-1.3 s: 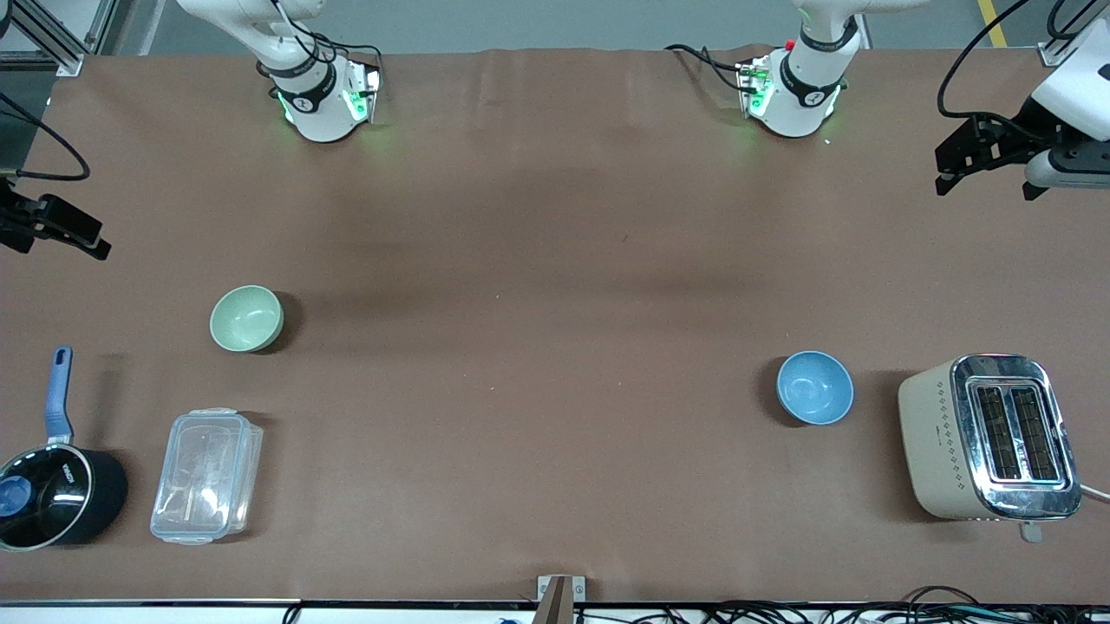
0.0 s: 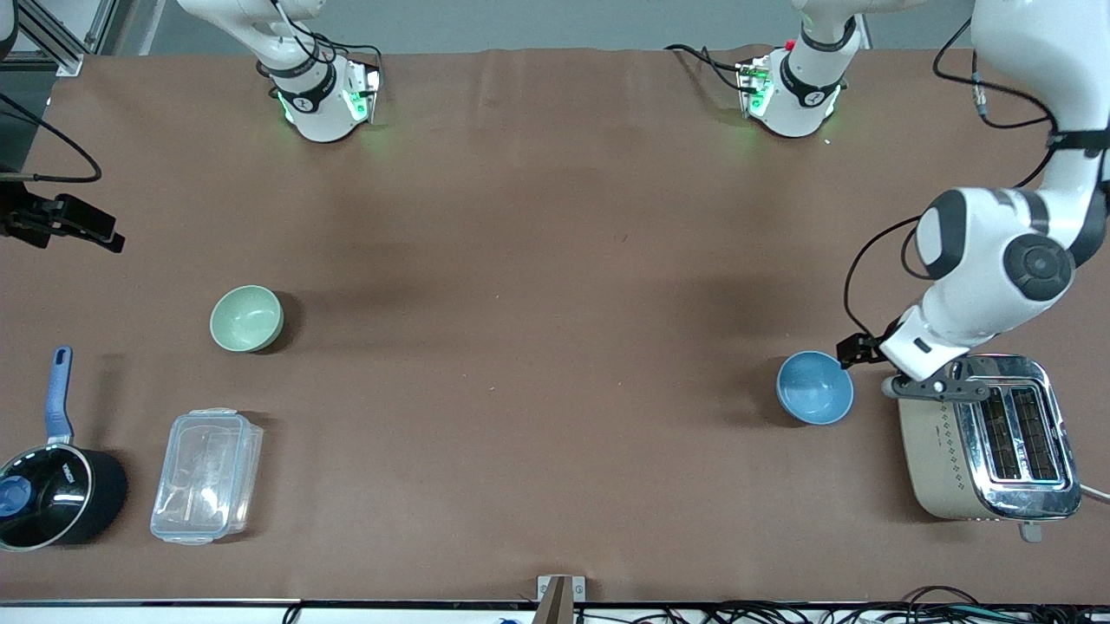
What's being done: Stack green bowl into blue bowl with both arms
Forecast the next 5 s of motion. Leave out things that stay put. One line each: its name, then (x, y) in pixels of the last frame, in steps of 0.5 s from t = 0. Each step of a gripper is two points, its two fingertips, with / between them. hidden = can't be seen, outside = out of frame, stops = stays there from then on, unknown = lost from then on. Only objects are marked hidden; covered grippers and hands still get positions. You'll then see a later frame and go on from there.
green bowl: (246, 319) (246, 319) (246, 319) (246, 319) (246, 319) (247, 321) (249, 323) (268, 324) (331, 325) (411, 318) (474, 308)
blue bowl: (815, 388) (812, 388) (803, 388) (710, 379) (581, 341) (530, 320) (523, 318) stops
robot's left gripper: (846, 364)/(900, 368) (822, 388)/(855, 390) (830, 394)/(835, 394) (759, 392)/(762, 392) (592, 331)/(595, 331) (541, 313)/(546, 313) (564, 350)/(606, 343) (752, 357)/(818, 349) (885, 267)/(964, 267) (912, 229)/(991, 233) (919, 221)/(998, 225)
robot's right gripper: (51, 242)/(120, 246) (48, 245)/(116, 249) (80, 276)/(136, 281) (139, 298)/(185, 303) (192, 312)/(228, 316) (218, 313)/(245, 315) (232, 319)/(234, 319) (231, 323)/(232, 323) (304, 323)/(306, 323) (385, 318)/(386, 318) (443, 303)/(445, 303)

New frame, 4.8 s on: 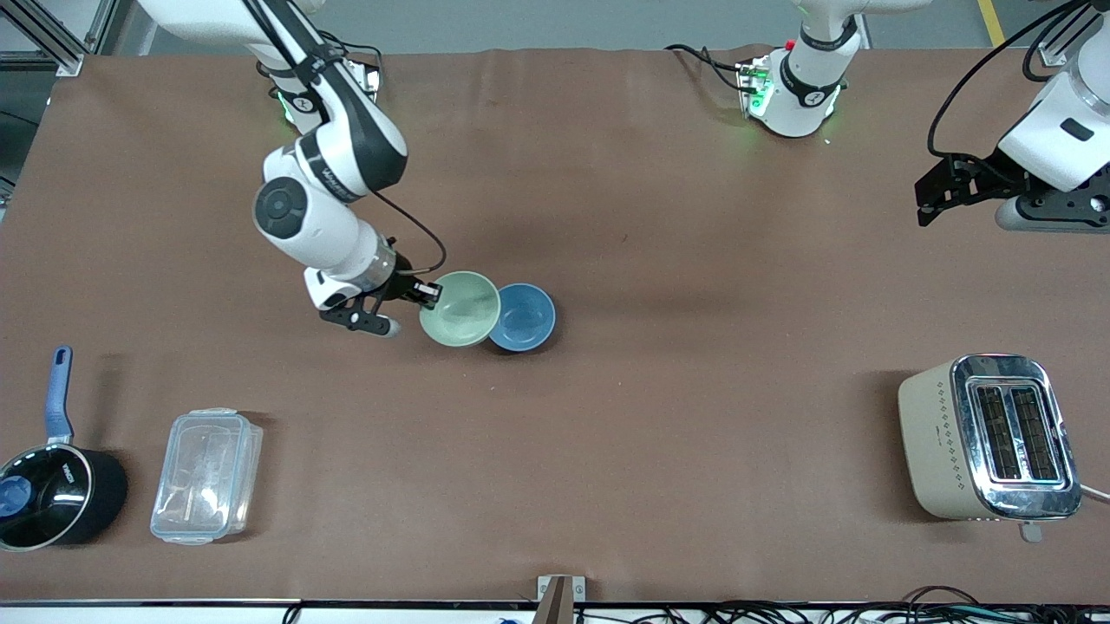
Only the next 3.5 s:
green bowl: (460, 309) (504, 307) (517, 311) stops
robot's left gripper: (924, 220)/(1003, 224) (905, 226)/(983, 232) (908, 227)/(985, 233) (907, 228)/(984, 234) stops
robot's right gripper: (430, 304)/(431, 304) (472, 301)/(474, 301) (488, 303)/(490, 303) (486, 301)/(497, 303) (448, 297)/(490, 309) (274, 300)/(327, 317) (131, 291)/(190, 307) (42, 226)/(111, 238)

